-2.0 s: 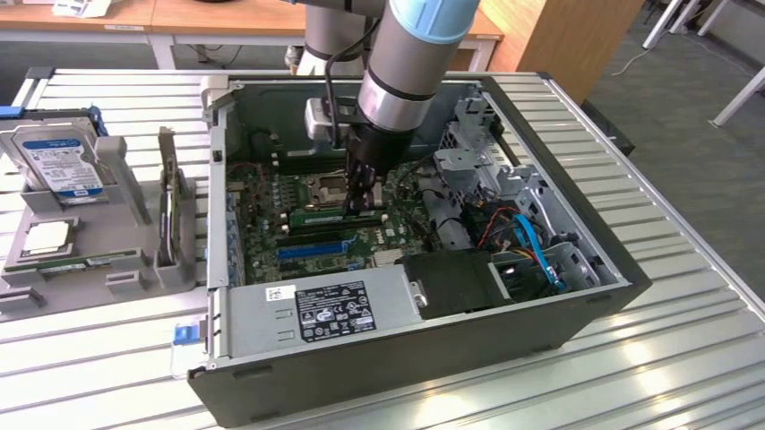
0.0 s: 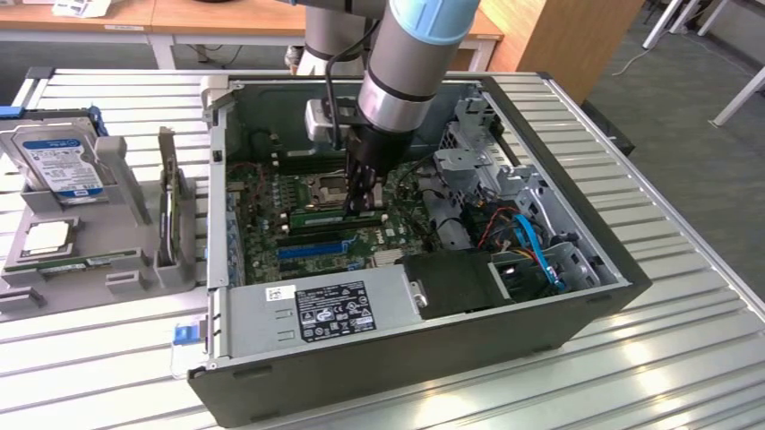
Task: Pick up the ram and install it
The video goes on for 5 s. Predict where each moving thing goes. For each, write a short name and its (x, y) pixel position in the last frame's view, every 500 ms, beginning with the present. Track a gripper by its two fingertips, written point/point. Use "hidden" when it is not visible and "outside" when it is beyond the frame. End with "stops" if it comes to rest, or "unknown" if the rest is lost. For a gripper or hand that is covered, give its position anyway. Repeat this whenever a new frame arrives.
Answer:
gripper: (349, 214)/(349, 215) (349, 214)/(349, 215) (348, 215)/(349, 216) (348, 216)/(349, 217) (348, 217)/(348, 217) (348, 216)/(349, 218) (347, 213)/(349, 221) (348, 211)/(350, 220) (349, 206)/(351, 214) (350, 198)/(352, 206) (351, 191)/(353, 200)

